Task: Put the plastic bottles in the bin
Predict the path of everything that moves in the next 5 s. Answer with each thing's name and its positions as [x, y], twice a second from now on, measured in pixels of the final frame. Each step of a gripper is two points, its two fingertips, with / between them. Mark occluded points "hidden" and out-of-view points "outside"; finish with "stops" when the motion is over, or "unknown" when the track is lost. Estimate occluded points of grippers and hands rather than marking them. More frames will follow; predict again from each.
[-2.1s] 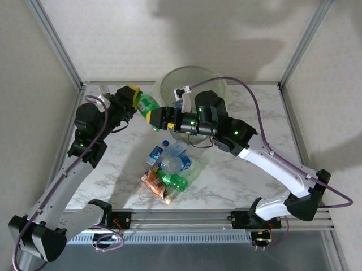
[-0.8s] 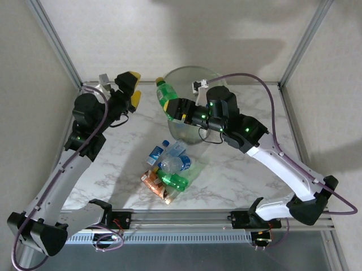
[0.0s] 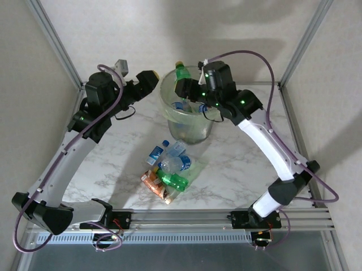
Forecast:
green bottle with yellow cap: [183, 82] [180, 94] [185, 99] [189, 104] stops
clear bottle with blue cap: [156, 154] [156, 154] [156, 154] [156, 154] [156, 154] [156, 154] [155, 154] [152, 152] [147, 149] [148, 151] [147, 152]
robot's left gripper: [145, 85]/[158, 75] [140, 89]/[155, 78] [134, 105]/[148, 97] [136, 131]/[150, 124] [136, 145]/[150, 139] [137, 153]/[155, 150] [141, 152]/[160, 151] [138, 152]/[156, 150] [135, 151]/[154, 148] [139, 150]/[155, 148] [141, 146]/[153, 144]
robot's right gripper: [178, 87]/[190, 90] [174, 87]/[192, 90] [175, 102]/[194, 103] [165, 113]/[184, 113] [164, 119]/[183, 118] [164, 120]/[183, 120] [170, 120]/[188, 120] [170, 120]/[189, 122] [170, 121]/[189, 122] [172, 122]/[190, 123] [174, 122]/[192, 123]

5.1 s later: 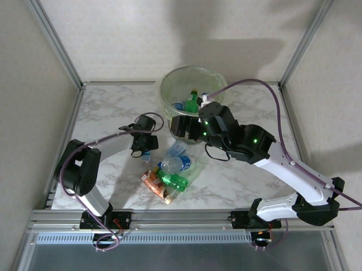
clear bottle with blue cap: [147, 152] [144, 146] [136, 116] [141, 95] [141, 86] [143, 86] [147, 84] [161, 78] [186, 72] [187, 87] [180, 102]
robot's left gripper: [141, 146]/[153, 144] [140, 144]/[149, 143] [130, 111]/[139, 106] [137, 86]/[138, 78] [140, 77]/[134, 71] [144, 77]/[137, 71] [147, 77]/[138, 69] [147, 82]/[143, 70] [130, 89]/[136, 75] [126, 102]/[135, 88] [129, 112]/[139, 101]
robot's right gripper: [174, 122]/[193, 123] [175, 122]/[193, 124] [172, 120]/[191, 122] [159, 114]/[178, 114] [152, 100]/[165, 100] [142, 101]/[152, 101] [144, 98]/[150, 99] [159, 84]/[168, 86] [179, 87]/[192, 88] [176, 89]/[194, 89] [172, 93]/[192, 92]

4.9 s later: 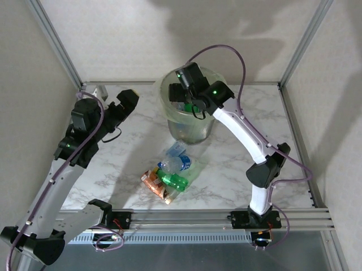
blue-label bottle with white cap: [178, 164] [178, 164] [178, 164] [178, 164] [178, 164] [180, 162] [183, 158] [187, 150] [192, 128] [188, 103] [188, 101]
robot's left gripper: [125, 106]/[136, 93] [138, 137]/[152, 129] [153, 164]/[169, 159] [156, 162]/[173, 159] [160, 164]/[176, 162] [166, 162]/[178, 161] [169, 160]/[179, 159] [172, 152]/[181, 151] [175, 134]/[181, 132] [174, 113]/[175, 109] [175, 111]/[175, 107]
robot's right gripper: [175, 91]/[194, 91] [175, 109]/[197, 108] [186, 120]/[208, 122] [184, 116]/[205, 119] [187, 116]/[207, 119] [188, 117]/[207, 120] [192, 115]/[212, 119] [216, 107]/[236, 115] [227, 91]/[249, 103] [196, 94]/[213, 102] [187, 88]/[197, 94]

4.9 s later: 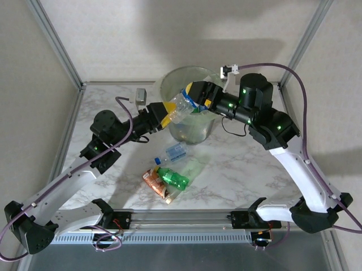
blue-label bottle with white cap: [188, 102] [187, 100] [199, 94] [206, 94] [203, 102] [199, 104] stops
robot's left gripper: [175, 111]/[175, 107] [174, 112]/[176, 104] [138, 99]/[151, 89] [125, 106]/[142, 94] [125, 111]/[143, 100] [123, 137]/[138, 127] [130, 172]/[143, 162] [139, 177]/[152, 168] [141, 181]/[154, 172] [143, 182]/[154, 175] [144, 179]/[154, 172]
robot's right gripper: [188, 88]/[198, 94] [187, 88]/[196, 93] [205, 71]/[217, 78] [206, 78]/[219, 83] [202, 77]/[221, 84] [191, 83]/[210, 86] [177, 116]/[196, 113] [175, 115]/[194, 113] [177, 115]/[196, 114] [180, 116]/[199, 114] [181, 115]/[201, 114]

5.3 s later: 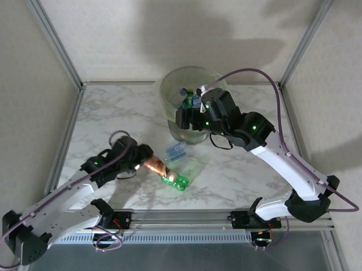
brown coffee bottle: [157, 165] [145, 112] [153, 108] [153, 104] [154, 104] [169, 91] [182, 83] [184, 90] [185, 97] [186, 99] [186, 100]
robot's left gripper: [141, 160]/[150, 151] [128, 109]/[133, 98] [139, 102]/[144, 92] [142, 99]/[146, 89] [145, 100]/[148, 88] [140, 101]/[146, 84] [123, 111]/[133, 95] [122, 128]/[133, 113] [126, 144]/[135, 130] [132, 146]/[140, 134] [132, 150]/[141, 137]
robot's right gripper: [179, 115]/[198, 114] [168, 110]/[187, 107] [165, 115]/[182, 111] [162, 117]/[176, 114] [162, 115]/[170, 114] [169, 108]/[176, 108] [188, 87]/[195, 89] [178, 90]/[195, 92] [176, 93]/[190, 93] [195, 88]/[201, 89] [179, 95]/[185, 96]

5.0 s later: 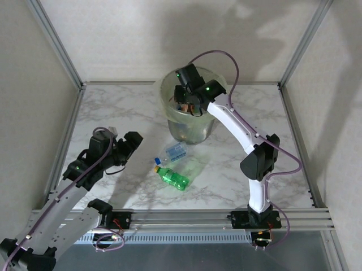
green bottle with yellow cap: [173, 178] [173, 178] [173, 178] [173, 178] [173, 178] [170, 180] [168, 169] [180, 110] [203, 81] [207, 90] [213, 93]
robot's left gripper: [132, 150]/[141, 137] [143, 158]/[153, 147] [143, 159]/[156, 151] [136, 157]/[148, 147] [134, 157]/[145, 146] [132, 156]/[143, 146] [131, 156]/[143, 145] [130, 150]/[143, 139] [132, 147]/[146, 137] [140, 146]/[155, 138] [146, 144]/[162, 140]
robot's right gripper: [179, 95]/[186, 95] [177, 100]/[192, 99] [177, 151]/[196, 146] [166, 183]/[183, 171] [163, 183]/[178, 171] [163, 183]/[173, 174] [160, 174]/[171, 166] [168, 108]/[184, 106] [198, 71]/[212, 75] [201, 77]/[218, 83] [202, 70]/[220, 76]

